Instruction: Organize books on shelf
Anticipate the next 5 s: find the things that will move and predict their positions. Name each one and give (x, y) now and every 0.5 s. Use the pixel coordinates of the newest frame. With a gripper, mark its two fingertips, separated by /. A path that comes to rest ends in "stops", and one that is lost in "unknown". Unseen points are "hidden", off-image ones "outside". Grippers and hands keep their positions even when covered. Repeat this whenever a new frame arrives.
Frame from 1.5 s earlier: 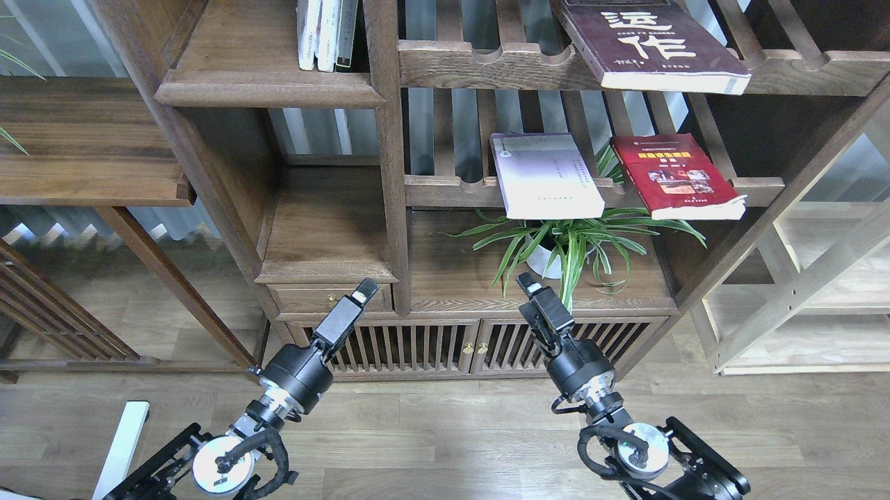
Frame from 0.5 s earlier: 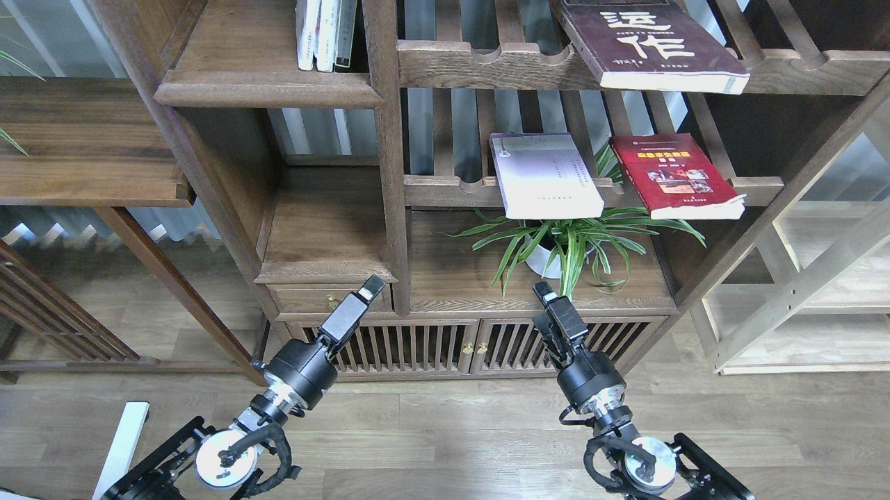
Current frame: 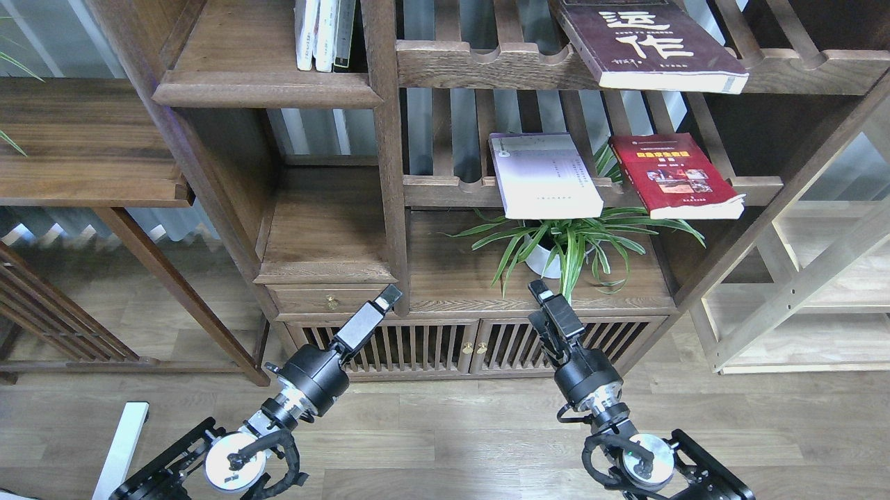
robot's left gripper: (374, 281)/(418, 324) (362, 268)/(410, 308) (371, 260)/(419, 303) (341, 248)/(393, 291) (321, 239)/(378, 276) (285, 232)/(344, 264) (260, 222)/(322, 251) (268, 222)/(330, 252) (267, 223)/(330, 254) (264, 224)/(328, 255) (259, 229)/(325, 261)
robot's right gripper: (559, 290)/(510, 313) (566, 305)/(517, 327) (571, 307)/(521, 328) (585, 308)/(533, 326) (603, 301)/(550, 316) (629, 281)/(574, 291) (654, 247)/(597, 252) (663, 230)/(606, 234) (701, 225)/(641, 228) (708, 203)/(648, 207) (704, 218)/(647, 223)

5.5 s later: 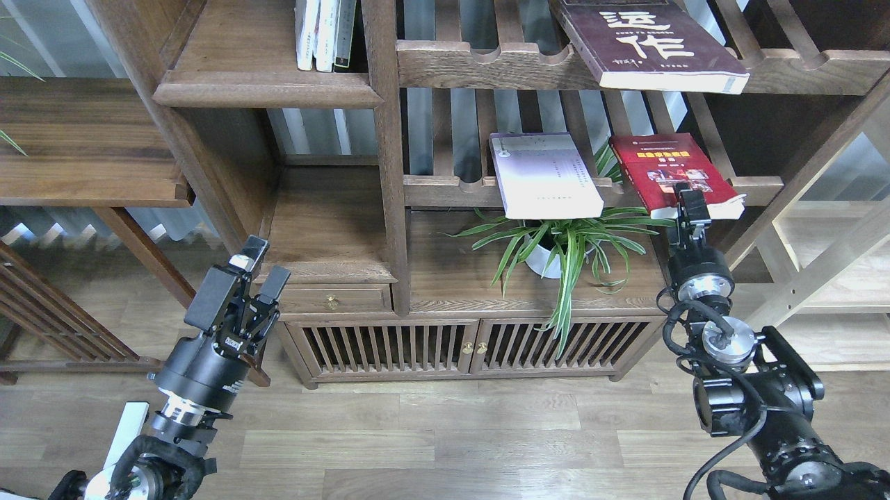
red book: (676, 175) (676, 175) (676, 175) (676, 175) (676, 175) (675, 171) (684, 167) (729, 185) (759, 179) (719, 181) (685, 194)
robot's left gripper: (252, 238)/(319, 269) (238, 238)/(306, 267) (237, 249)/(305, 277) (236, 250)/(304, 278) (236, 252)/(304, 280) (236, 253)/(304, 281) (238, 254)/(306, 282) (243, 255)/(310, 284) (251, 252)/(317, 282) (268, 250)/(333, 283) (276, 258)/(339, 291)
robot's right gripper: (705, 213)/(648, 217) (713, 211)/(656, 217) (710, 213)/(655, 219) (703, 204)/(662, 209) (698, 203)/(672, 206) (690, 196)/(676, 197) (692, 188)/(689, 188) (736, 212)/(733, 212) (771, 207)/(768, 207) (720, 212)/(718, 212) (694, 224)/(692, 224)

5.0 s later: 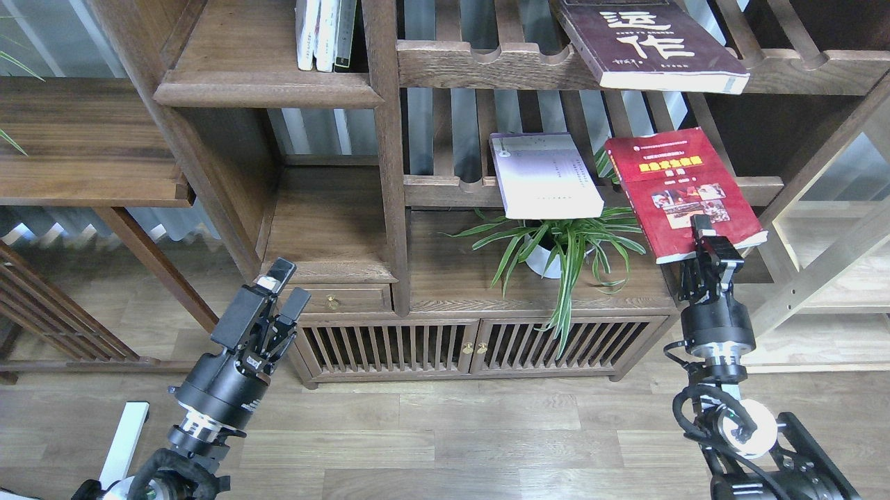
red book: (684, 194) (654, 200) (594, 226) (539, 240) (491, 259) (445, 277) (421, 296) (395, 318) (391, 328) (386, 341) (384, 346)
robot's left gripper: (276, 258)/(340, 292) (286, 268)/(348, 302) (282, 253)/(345, 287) (307, 259)/(366, 296) (323, 268)/(380, 307) (338, 279)/(394, 319) (351, 309)/(404, 349) (352, 322)/(403, 362) (363, 325)/(407, 360) (373, 330)/(403, 354) (382, 344)/(394, 353)
robot's right gripper: (694, 224)/(692, 224) (657, 228)/(655, 228) (613, 248)/(612, 248) (560, 264)/(558, 265) (522, 271)/(520, 271) (475, 294)/(474, 295) (449, 313)/(448, 314) (431, 331)/(430, 333) (427, 340)/(426, 342) (423, 353)/(421, 354) (423, 354)/(421, 356)

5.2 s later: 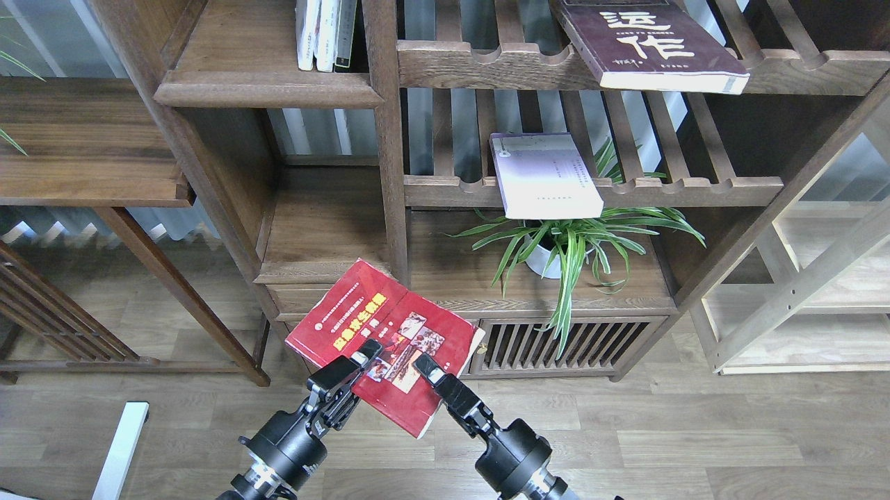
red book: (384, 347) (382, 351) (371, 352) (341, 336) (300, 304) (266, 273) (240, 249) (181, 228) (67, 210) (32, 197) (22, 185)
robot's left gripper: (386, 349)/(391, 353) (390, 358)/(392, 360) (383, 357)/(384, 357) (337, 345)/(338, 346) (316, 312)/(316, 313) (270, 284)/(271, 284) (273, 267)/(275, 268) (200, 244)/(201, 245) (53, 228)/(56, 229) (30, 210)/(31, 211) (24, 204)/(26, 205)
robot's right gripper: (424, 354)/(422, 357) (452, 347)/(410, 386) (477, 343)/(429, 385) (579, 394)/(534, 421) (585, 384)/(539, 408) (625, 351)/(576, 370) (624, 331)/(575, 350) (623, 327)/(573, 345) (613, 306)/(564, 324) stops

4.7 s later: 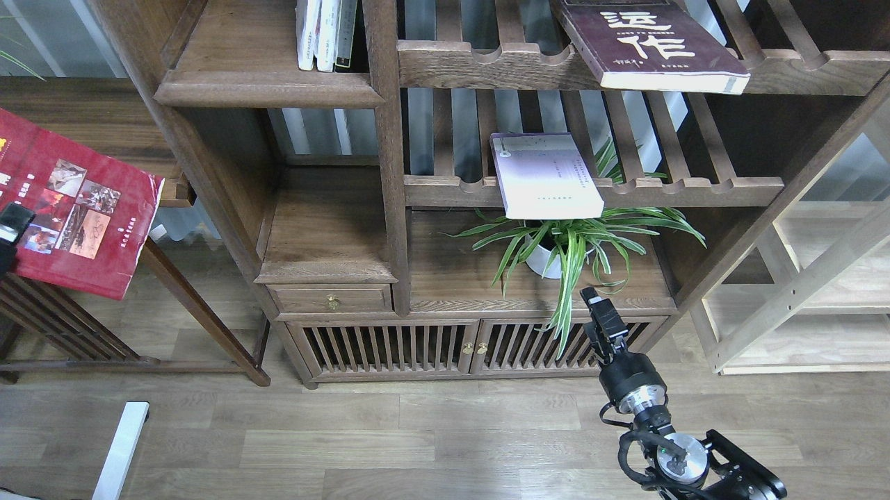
red book: (36, 196) (8, 175) (0, 95) (39, 60) (79, 26) (122, 0) (159, 0) (190, 0) (211, 0) (229, 0) (250, 0)
robot's left gripper: (33, 209)/(34, 209) outside outside outside (35, 5)/(37, 8) outside outside outside outside outside outside
robot's right gripper: (614, 303)/(565, 320) (615, 300)/(565, 317) (613, 298)/(563, 316) (613, 296)/(563, 313) (615, 294)/(565, 310) (622, 295)/(570, 308) (634, 299)/(582, 309) (637, 300)/(585, 309) (638, 296)/(586, 306) (640, 299)/(588, 307) (644, 300)/(592, 307)

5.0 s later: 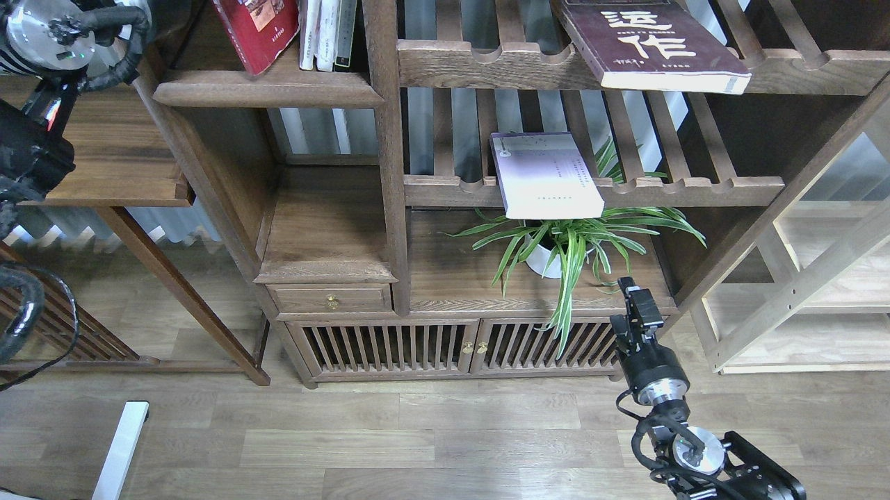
red book: (250, 0) (267, 0) (274, 0) (281, 0) stops
robot's left gripper: outside outside outside/(279, 4) outside/(289, 2) outside outside outside outside outside outside outside/(292, 72)
robot's right gripper: (645, 300)/(592, 307) (652, 301)/(599, 307) (652, 301)/(600, 307) (653, 310)/(600, 315) (648, 314)/(595, 320) (645, 329)/(593, 335) (632, 332)/(580, 338) (640, 321)/(588, 329) (632, 303)/(579, 312) (643, 294)/(589, 302) (658, 252)/(600, 260)

